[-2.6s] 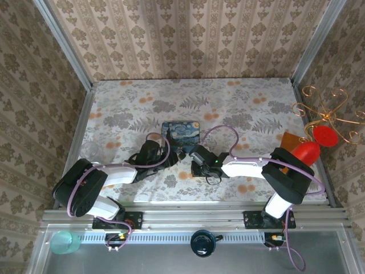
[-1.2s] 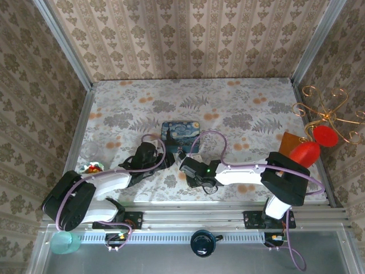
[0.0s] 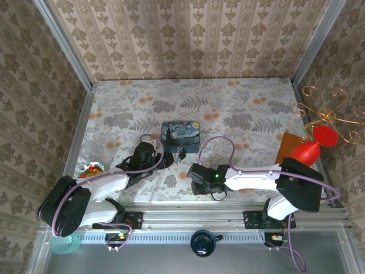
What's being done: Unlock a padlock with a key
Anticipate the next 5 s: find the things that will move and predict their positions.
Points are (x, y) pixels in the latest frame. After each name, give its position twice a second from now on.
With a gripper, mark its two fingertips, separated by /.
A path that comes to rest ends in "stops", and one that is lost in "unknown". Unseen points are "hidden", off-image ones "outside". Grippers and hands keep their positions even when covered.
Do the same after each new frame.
robot's left gripper: (166, 157)/(173, 155) (165, 158)/(172, 156) (165, 157)/(172, 155) (165, 157)/(172, 155) (163, 157)/(170, 155) (177, 153)/(183, 156) (192, 157)/(195, 165) (194, 159)/(196, 164) (195, 160)/(195, 161) (187, 154)/(188, 154) (186, 151)/(186, 151)
robot's right gripper: (195, 187)/(205, 185) (195, 188)/(204, 185) (189, 185)/(197, 183) (185, 186)/(193, 183) (191, 185)/(192, 184) (195, 162)/(196, 162) (191, 153)/(192, 153) (191, 153)/(191, 153) (191, 152)/(192, 152) (193, 149)/(199, 148) (189, 149)/(194, 151)

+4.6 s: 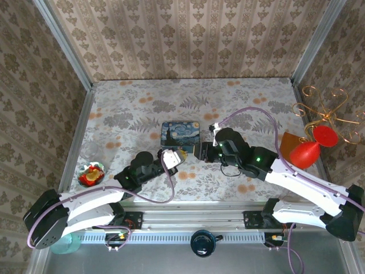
robot's left gripper: (186, 152)/(186, 153) (186, 151)/(186, 152) (188, 152)/(188, 153) (188, 153)/(188, 153) (173, 141)/(181, 150) (164, 131)/(170, 131) (170, 128)/(171, 127) (172, 128)/(172, 127) (173, 129)/(173, 129) (173, 128)/(173, 128) (177, 130)/(177, 130)
robot's right gripper: (194, 148)/(200, 147) (188, 149)/(193, 152) (187, 152)/(191, 154) (189, 153)/(190, 153) (194, 146)/(194, 147) (182, 137)/(183, 137) (179, 135)/(179, 135) (179, 135)/(179, 135) (179, 135)/(179, 135) (182, 134)/(189, 134) (178, 137)/(182, 136)

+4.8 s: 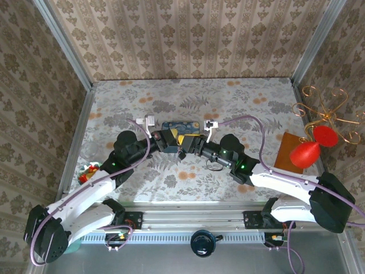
small silver key: (177, 136) (177, 136) (178, 135) (179, 134) (180, 134) (185, 135) (193, 138) (197, 140) (200, 143) (198, 144) (197, 145)
robot's left gripper: (176, 129)/(176, 129) (179, 128)/(179, 128) (179, 126)/(179, 126) (179, 125)/(179, 125) (179, 125)/(180, 125) (176, 128)/(179, 128) (169, 143)/(176, 142) (176, 147)/(186, 147) (176, 145)/(187, 144) (175, 148)/(187, 148) (179, 146)/(185, 146)
robot's right gripper: (180, 135)/(185, 134) (178, 138)/(180, 137) (181, 138)/(182, 138) (181, 136)/(182, 136) (182, 135)/(183, 135) (186, 136)/(186, 136) (197, 141)/(198, 141) (200, 145)/(201, 145) (204, 144)/(204, 144) (203, 146)/(203, 146) (200, 148)/(200, 148)

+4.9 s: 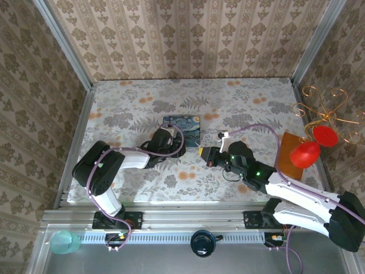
blue Starry Night tin box: (181, 131) (182, 131) (184, 134) (186, 136) (187, 137) (187, 136) (188, 136) (189, 136) stops
small black padlock: hidden hidden (184, 143) (186, 141) (186, 140) (186, 138) (186, 137) stops
small silver key: (197, 144) (197, 147) (194, 151) (194, 152) (193, 151) (192, 149) stops
robot's left gripper: (177, 146)/(185, 146) (184, 147)/(186, 147) (185, 146)/(187, 146) (188, 146)/(189, 145) (189, 145)/(190, 144) (189, 143)/(189, 142) stops
robot's right gripper: (200, 148)/(201, 148) (199, 150)/(199, 150) (196, 153)/(197, 153) (197, 156)/(197, 156) (195, 153)/(195, 153) stops

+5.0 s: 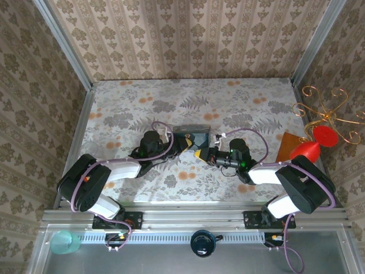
small silver key: (194, 148) (196, 146) (196, 145) (194, 147) (193, 149) (194, 149) (197, 146) (197, 147) (199, 146) (201, 144) (202, 142)
robot's right gripper: (196, 152)/(196, 152) (198, 149)/(198, 150) (197, 149)/(197, 149) (196, 150)/(196, 150) (193, 152)/(193, 153) (196, 152)/(196, 152) (199, 147)/(200, 147) (200, 148)/(200, 148) (203, 148)/(203, 148) (206, 143)/(206, 143) (207, 141)/(207, 141)

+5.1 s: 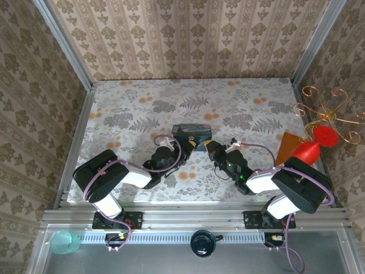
blue Starry Night tin box: (192, 138) (190, 138) (190, 138) (189, 137) (188, 137) (187, 138) (185, 139) stops
small silver key: (202, 141) (200, 144) (200, 144) (199, 144) (198, 144) (198, 145) (198, 146) (198, 148) (198, 145) (197, 142) (197, 142)
robot's left gripper: (195, 144)/(195, 143) (194, 144)/(194, 143) (194, 144)/(194, 143) (193, 144)/(193, 142) (193, 143)/(193, 142) (195, 143)/(195, 142) (186, 145)/(186, 143) (183, 155)/(185, 152) (181, 148)/(187, 146) (192, 144)/(195, 143) (196, 141)/(196, 141)

